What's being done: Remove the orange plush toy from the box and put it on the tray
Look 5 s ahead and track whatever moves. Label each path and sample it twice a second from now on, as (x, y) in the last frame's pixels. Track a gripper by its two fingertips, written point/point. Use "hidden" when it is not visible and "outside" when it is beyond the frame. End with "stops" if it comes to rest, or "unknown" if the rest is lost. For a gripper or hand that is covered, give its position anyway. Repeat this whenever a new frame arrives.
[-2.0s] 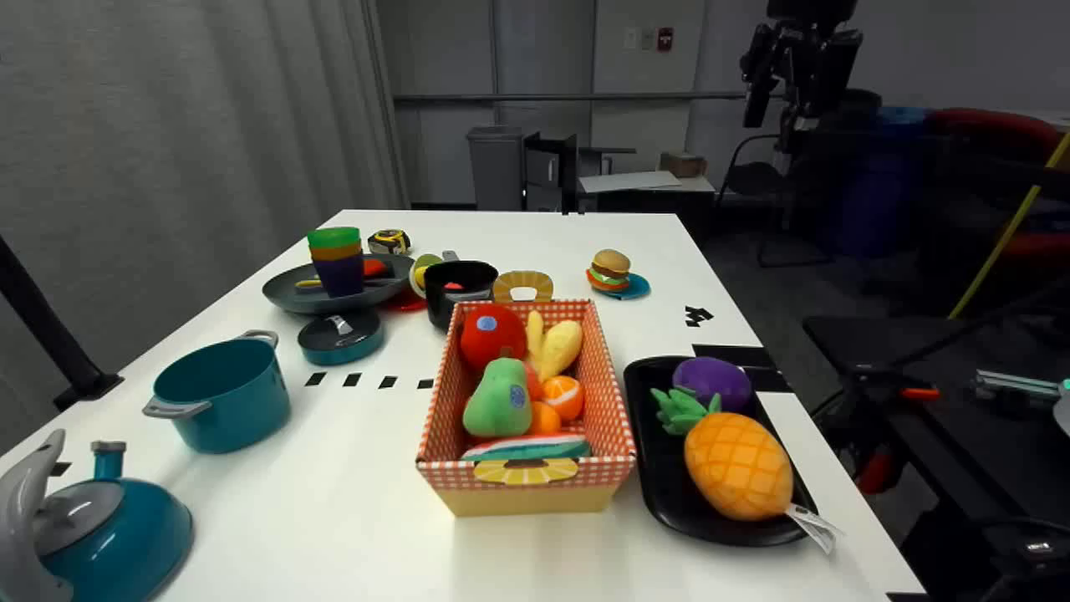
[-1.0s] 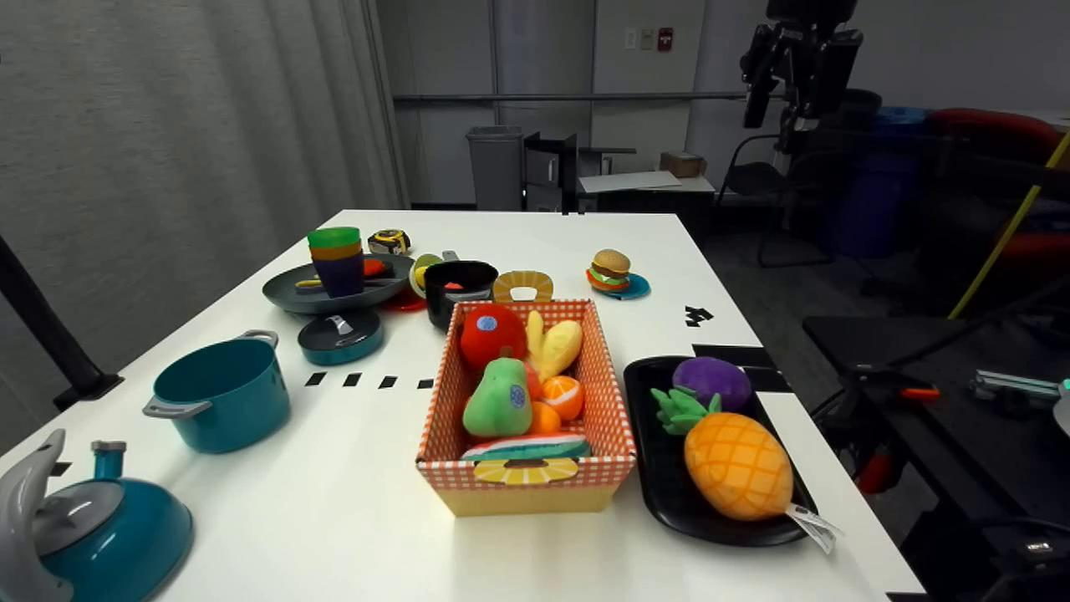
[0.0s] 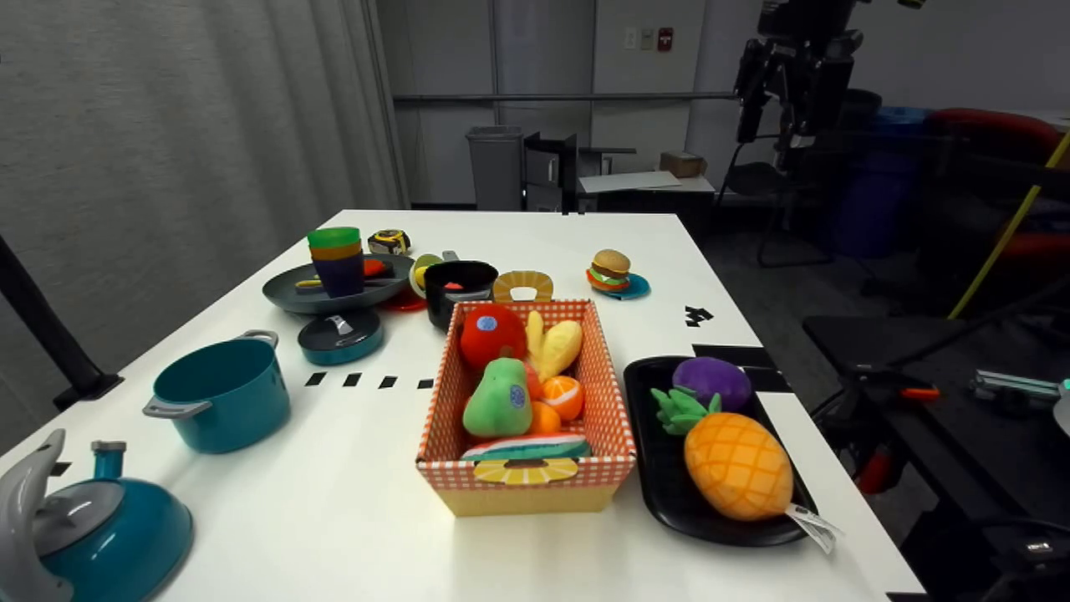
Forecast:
gripper: (745, 141)/(784, 167) (695, 156)/(735, 183) (640, 167)/(679, 197) (639, 169)/(678, 199) (611, 201)/(647, 238) (543, 239)/(565, 284) (529, 246)/(548, 291) (529, 253)/(542, 297) (514, 282)/(518, 327) (500, 300)/(495, 346) (494, 299)/(485, 345)

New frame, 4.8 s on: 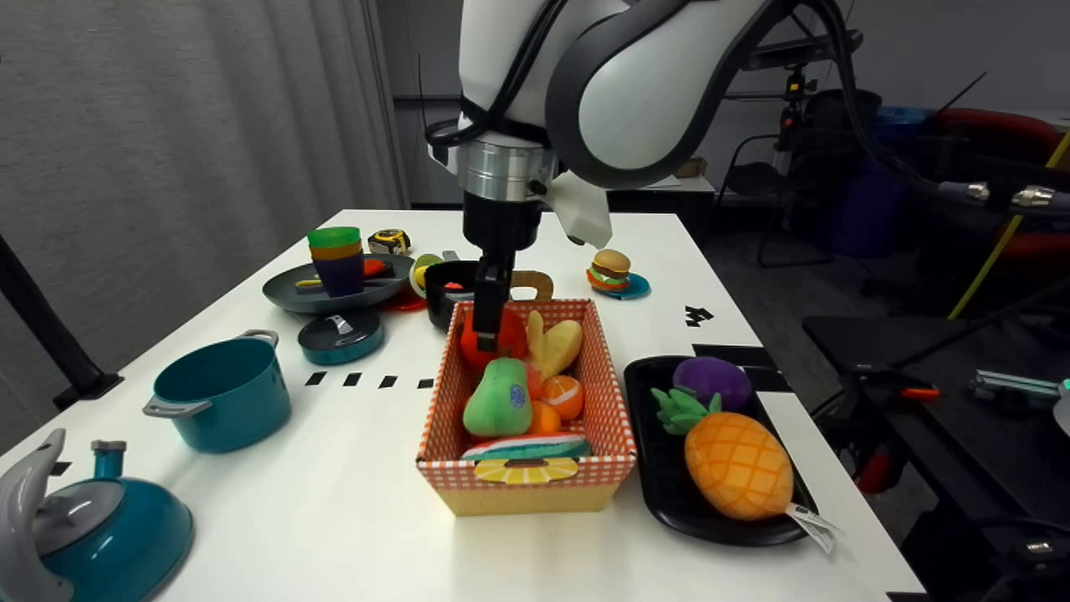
red plush apple: (492, 339) (492, 339) (492, 339) (493, 334) (497, 324) (508, 290) (553, 252) (639, 266) (721, 315) (739, 341) (736, 350)
gripper: (496, 301)/(487, 348) (493, 296)/(484, 343) (491, 305)/(484, 342) (489, 321)/(486, 334) (488, 321)/(487, 329) (505, 272)/(504, 279) (542, 221)/(542, 227) (635, 245)/(637, 252) (720, 294)/(723, 301) (733, 322)/(738, 329) (729, 329)/(733, 337)

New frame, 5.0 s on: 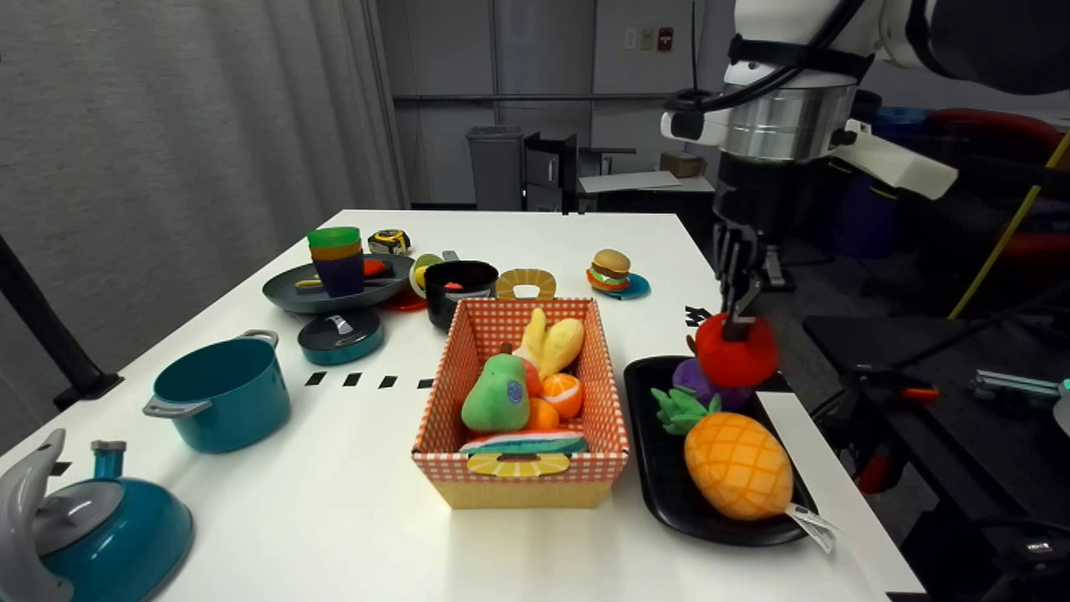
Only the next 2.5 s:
red plush apple: (736, 350) (702, 374) stops
gripper: (729, 329)/(733, 337) (706, 312)/(717, 337) (694, 287)/(713, 336) (674, 268)/(689, 317) (629, 233)/(636, 277) (615, 221)/(620, 263)

